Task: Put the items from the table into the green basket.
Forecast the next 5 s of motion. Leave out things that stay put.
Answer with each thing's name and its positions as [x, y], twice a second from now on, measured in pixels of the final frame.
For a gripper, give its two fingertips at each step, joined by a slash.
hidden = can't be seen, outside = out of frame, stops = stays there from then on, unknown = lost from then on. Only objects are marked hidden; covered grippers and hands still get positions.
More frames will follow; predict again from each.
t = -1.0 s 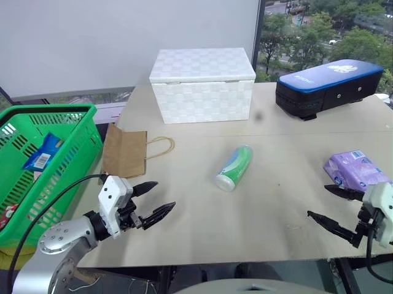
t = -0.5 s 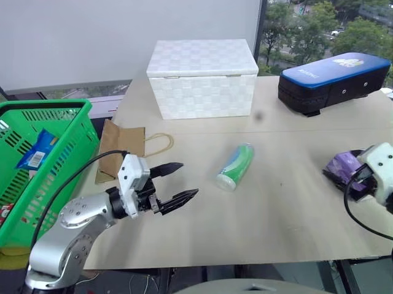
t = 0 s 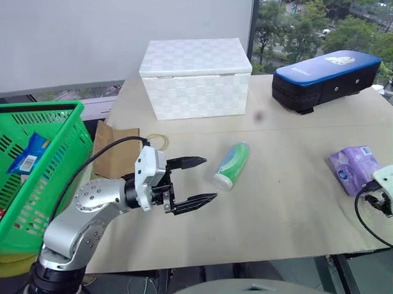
purple soft packet: [356, 170] [354, 169] [347, 162] [348, 164] [343, 162] [329, 142] [316, 123] [283, 105] [241, 101] [156, 78] [2, 93]
green cylindrical package: [232, 166] [232, 166] [228, 165] [233, 165] [232, 164] [229, 164] [227, 164] [227, 164] [228, 165] [238, 165] [264, 171]
left gripper: [207, 160]/[217, 194] [211, 161]/[221, 194] [215, 160]/[226, 192] [209, 155]/[223, 184] [212, 154]/[226, 181] [215, 151]/[228, 175] [217, 149]/[230, 169] [221, 138]/[232, 150] [226, 120]/[232, 123] [155, 97]/[159, 97] outside
right gripper: [362, 170]/[352, 186] [365, 173]/[356, 186] [355, 156]/[346, 167] [349, 156]/[345, 167] [341, 153]/[332, 162] [330, 139]/[321, 147] [318, 124]/[309, 132] [288, 110]/[281, 114] [254, 107]/[248, 110] [252, 112]/[236, 140] [238, 103]/[228, 142]

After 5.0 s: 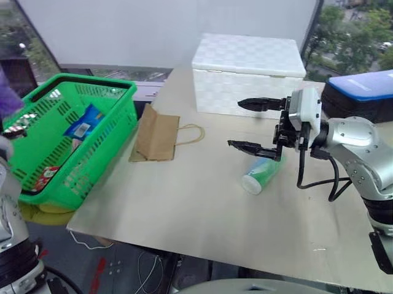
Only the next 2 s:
purple soft packet: [2, 93] [28, 132] [53, 171] [11, 207] hidden
green cylindrical package: [264, 171] [256, 170] [249, 168] [229, 166] [137, 89]
left gripper: outside outside [233, 161]/[230, 164] [228, 156]/[238, 166] [125, 89]/[149, 92]
right gripper: [238, 103]/[228, 142] [268, 128]/[256, 162] [298, 153]/[284, 182] [311, 160]/[292, 189] [270, 113]/[252, 149]

